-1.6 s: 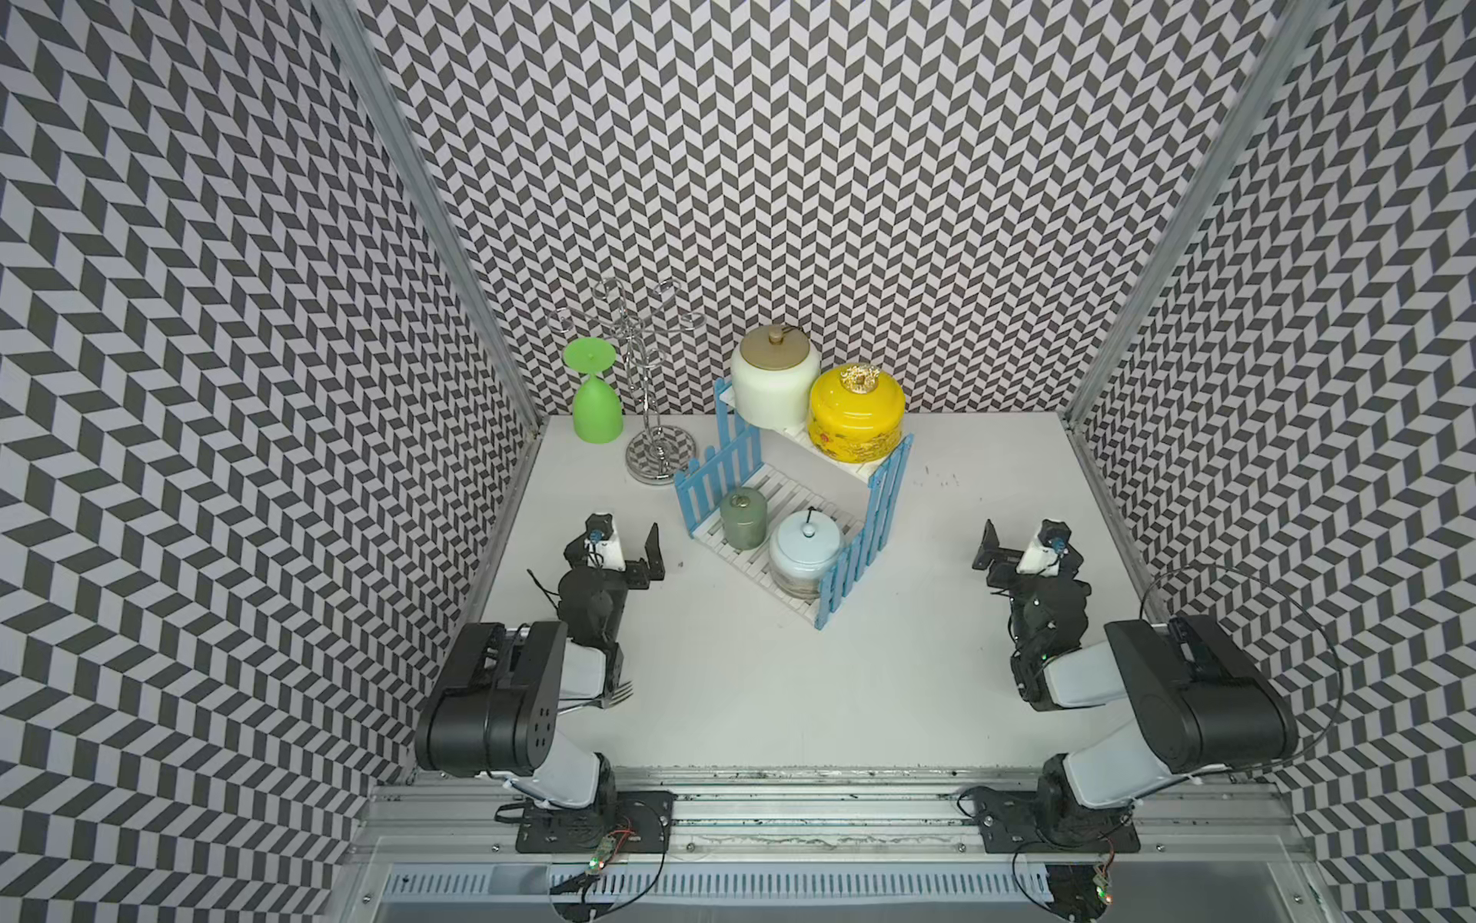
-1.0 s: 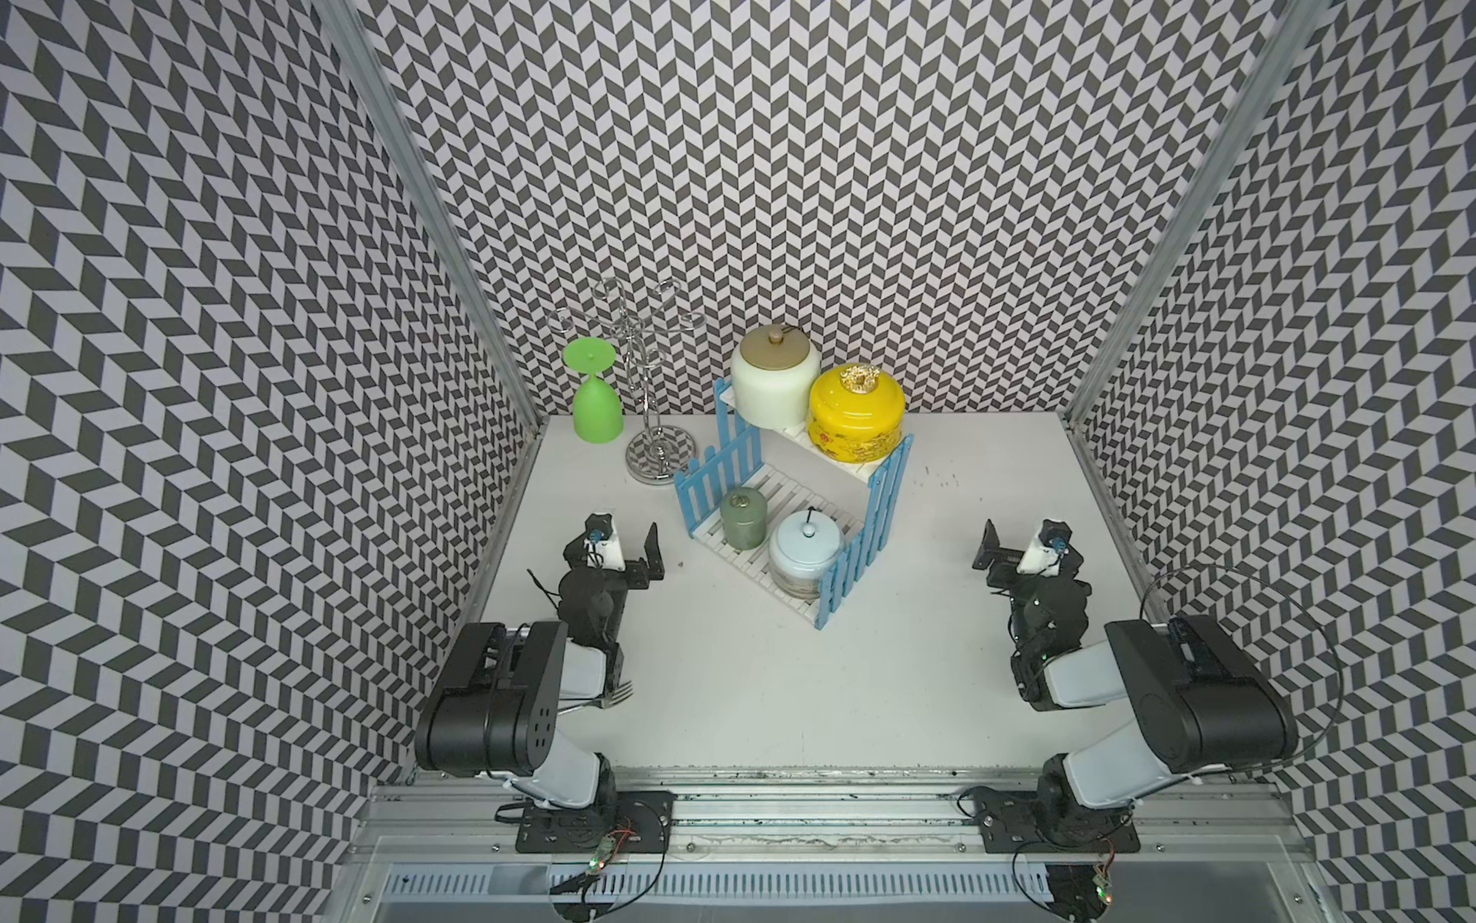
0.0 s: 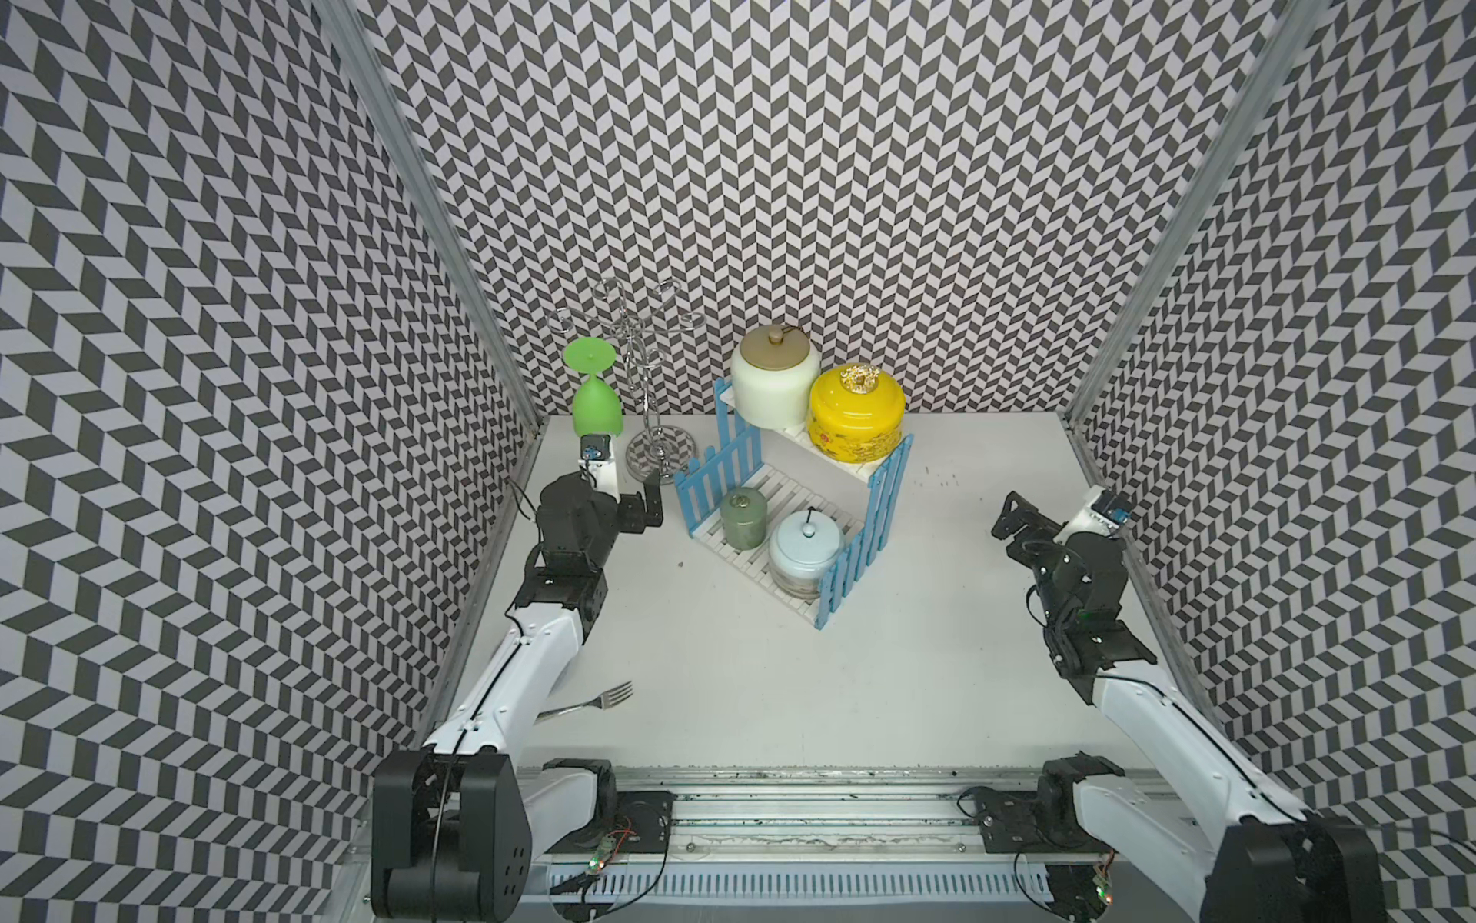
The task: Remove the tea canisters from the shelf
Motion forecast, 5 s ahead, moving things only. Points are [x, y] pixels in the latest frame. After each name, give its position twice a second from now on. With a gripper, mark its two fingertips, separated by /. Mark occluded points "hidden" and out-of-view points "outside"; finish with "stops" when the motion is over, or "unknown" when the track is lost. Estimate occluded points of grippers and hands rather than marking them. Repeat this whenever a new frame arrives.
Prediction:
yellow tea canister: [856, 413] [856, 413] [856, 413] [856, 413] [856, 413] [856, 413] [861, 407] [870, 397] [873, 386] [876, 376] [876, 372]
small green canister: [743, 517] [743, 517] [743, 517] [743, 517] [743, 517] [743, 517] [748, 517] [759, 515] [766, 513] stops
pale blue canister: [805, 551] [805, 551] [805, 551] [805, 551] [805, 551] [805, 551] [814, 546] [829, 537] [839, 529] [848, 520] [851, 517]
blue and white shelf: [796, 496] [796, 496] [796, 496] [796, 496] [796, 496] [796, 496] [801, 492] [810, 486] [815, 480] stops
robot's left gripper: [596, 470]/[656, 473] [616, 491]/[672, 497] [617, 495]/[673, 500] [617, 495]/[672, 500] [615, 497]/[670, 501] [616, 497]/[670, 501] [620, 497]/[673, 502] [628, 495]/[680, 504] [641, 496]/[690, 507] [661, 500]/[707, 517] [686, 509]/[728, 529]
robot's right gripper: [1011, 494]/[1062, 521] [957, 519]/[1002, 537] [872, 561]/[919, 560] [827, 590]/[876, 574] [822, 586]/[875, 574] [820, 573]/[873, 565] [833, 563]/[886, 559] [856, 547]/[908, 548] [874, 525]/[921, 530] [883, 500]/[924, 505] [888, 502]/[928, 506]

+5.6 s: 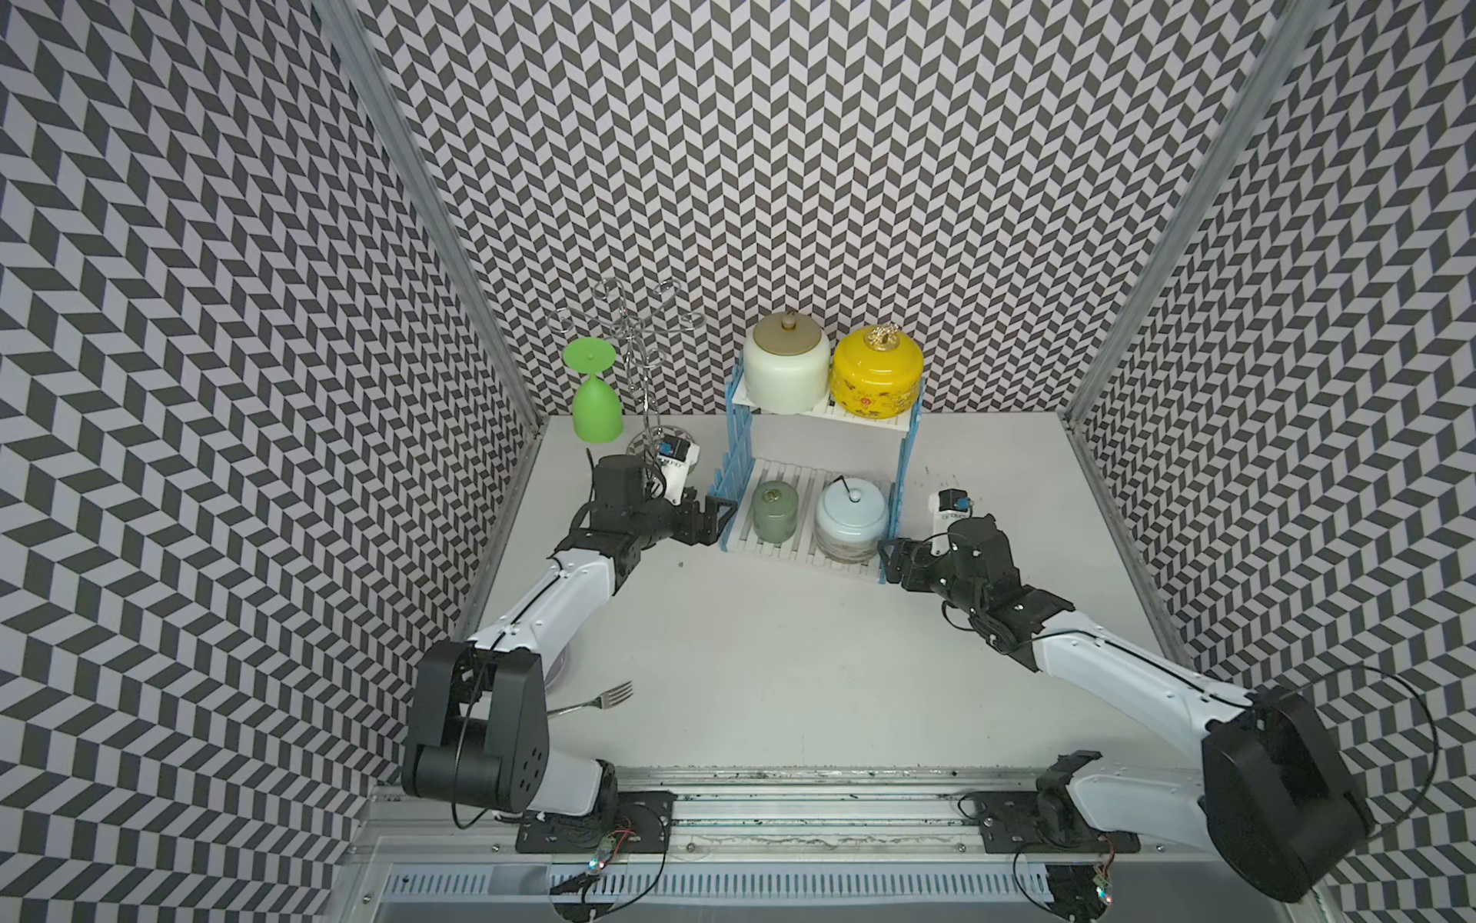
robot's left gripper: [697, 494]/[736, 506] [715, 502]/[746, 511] [723, 506]/[743, 511] [733, 505]/[745, 508] [737, 506]/[745, 508] [737, 514]/[744, 516] [737, 521]/[741, 523] [741, 522]/[747, 525] [741, 513]/[759, 520] [744, 517]/[761, 524] [720, 513]/[752, 531]
robot's right gripper: [879, 543]/[917, 544] [890, 549]/[901, 549] [902, 537]/[906, 537] [914, 525]/[916, 525] [915, 528]/[915, 528] [917, 538]/[917, 538] [910, 536]/[930, 535] [904, 501]/[927, 501] [912, 506]/[917, 506] [919, 518]/[924, 518] [918, 493]/[944, 491]

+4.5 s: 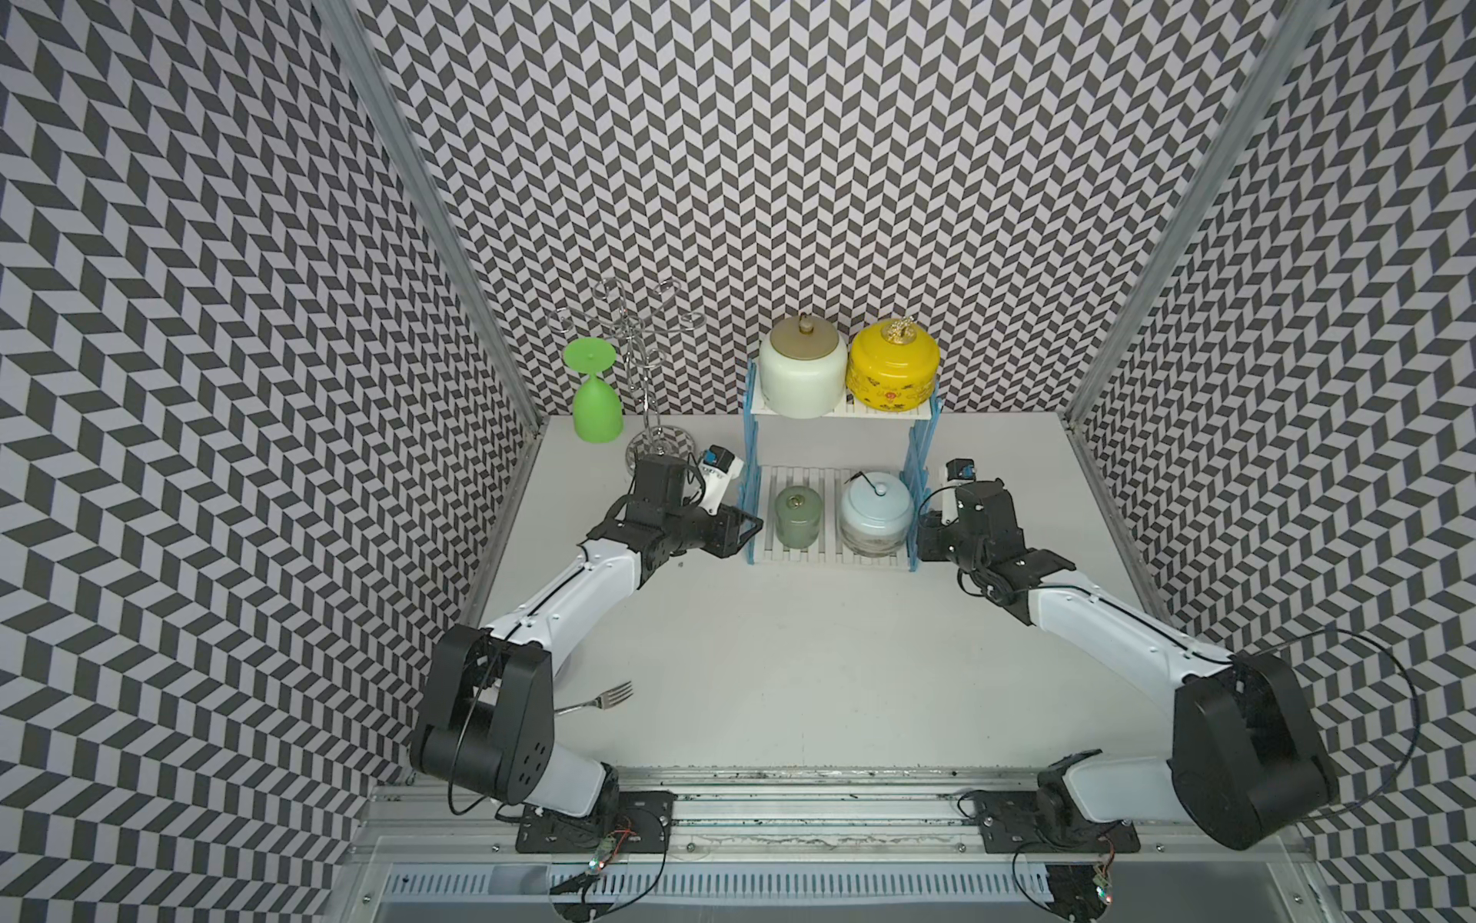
robot's left gripper: [744, 517]/[761, 524] [720, 513]/[752, 531] [686, 510]/[734, 535] [666, 507]/[716, 531] stops
robot's right gripper: [919, 518]/[924, 518] [918, 493]/[944, 491] [942, 387]/[994, 380] [902, 331]/[960, 327] [863, 309]/[924, 318] [867, 321]/[920, 330] [880, 313]/[928, 319] [896, 312]/[914, 314] [898, 310]/[907, 311] [896, 311]/[905, 311] [920, 317]/[930, 317]

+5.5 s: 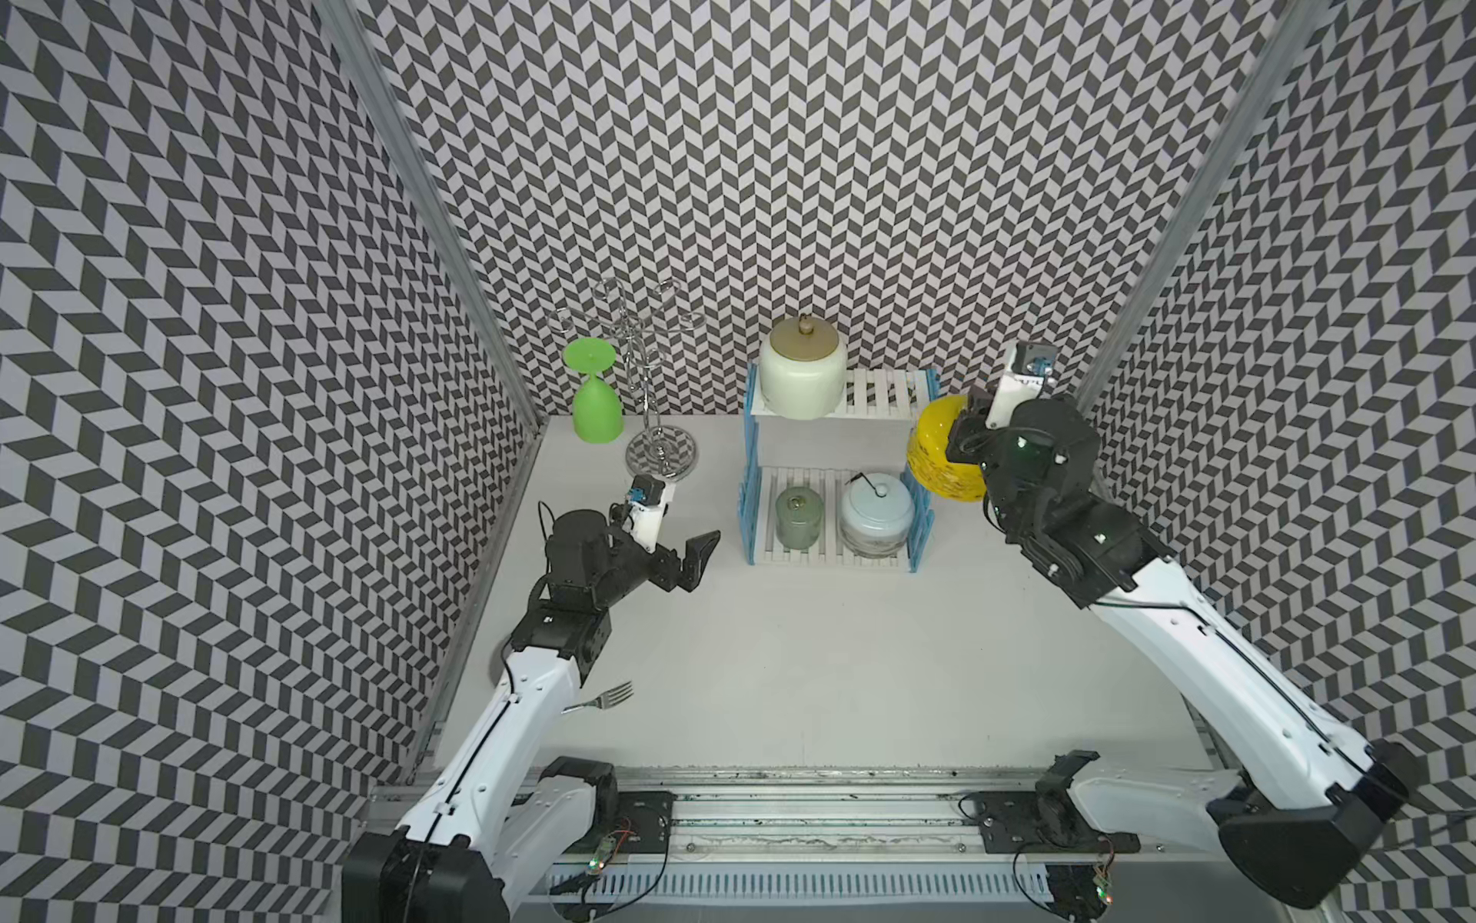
yellow tea canister: [955, 448] [987, 532] [1001, 588] [1005, 625] [1004, 634] [1006, 641] stops
robot's left gripper: [668, 507]/[718, 535] [665, 509]/[715, 535] [663, 510]/[712, 535] [662, 511]/[712, 535] [662, 510]/[712, 534] [662, 510]/[712, 534] [663, 512]/[712, 536] [663, 512]/[712, 536] [663, 512]/[712, 536] [661, 505]/[711, 529] [677, 441]/[728, 472]
robot's right gripper: [976, 386]/[987, 387] [1011, 481]/[1021, 482] [1025, 538]/[1034, 540] [1033, 577]/[1042, 580] [1030, 587]/[1039, 591] [1030, 598]/[1039, 602] [1030, 596]/[1042, 601] [1026, 583]/[1055, 596] [1034, 543]/[1083, 566] [1008, 516]/[1082, 529] [966, 546]/[1037, 527]

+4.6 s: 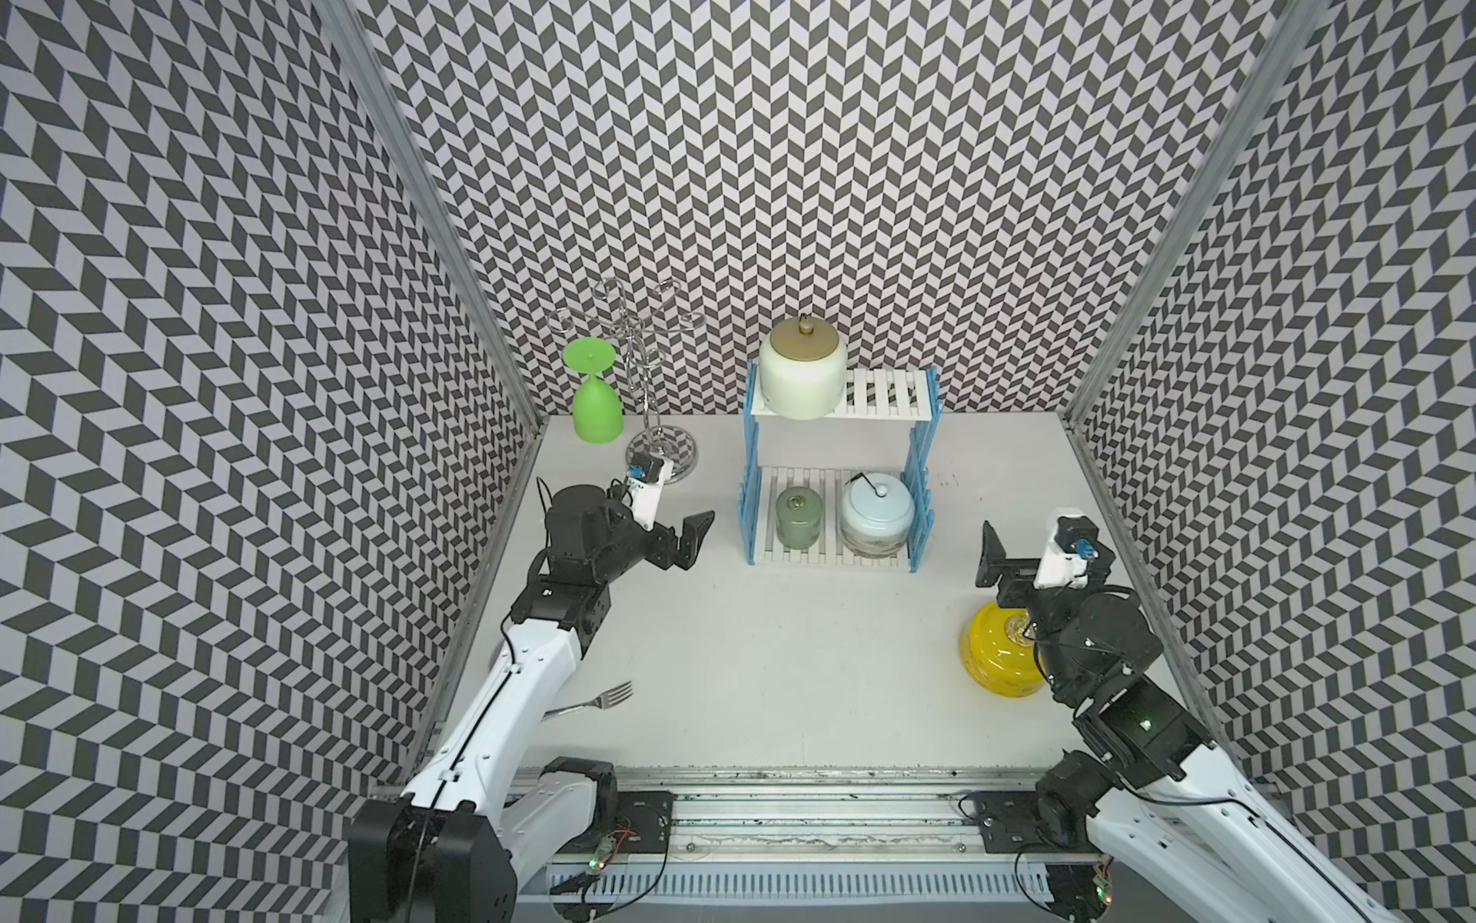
robot's left gripper: [662, 490]/[713, 515] [682, 419]/[732, 450] [713, 333]/[766, 365] [741, 289]/[790, 315] [772, 281]/[814, 305] [786, 294]/[817, 313] [798, 303]/[824, 319] [810, 313]/[826, 325] [814, 317]/[823, 323] stops
robot's right gripper: [989, 522]/[1065, 520] [965, 555]/[1036, 535] [975, 562]/[1048, 543] stops

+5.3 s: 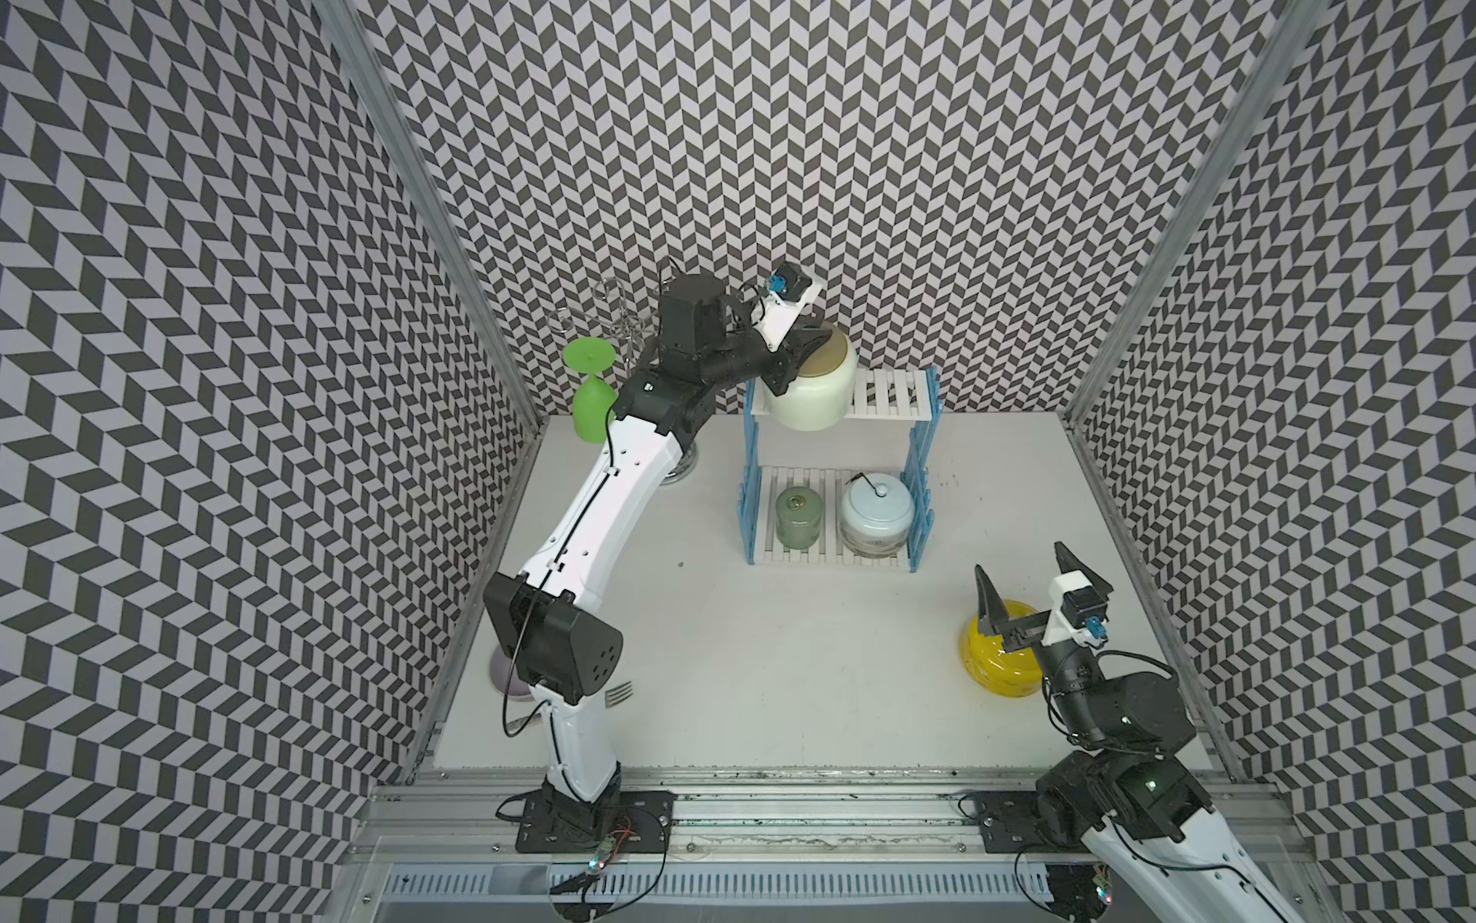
cream canister with brown lid: [812, 378] [819, 427] [846, 501] [850, 551] [866, 606] [880, 630] [883, 650] stops
robot's left gripper: [821, 322]/[829, 331] [828, 376]/[835, 387] [862, 458]/[866, 470] [866, 523]/[869, 536] [883, 582]/[886, 595] [900, 603]/[902, 616] [904, 621]/[906, 634] [910, 629]/[913, 641] [914, 616]/[919, 639] [915, 586]/[928, 640] [885, 588]/[903, 659]

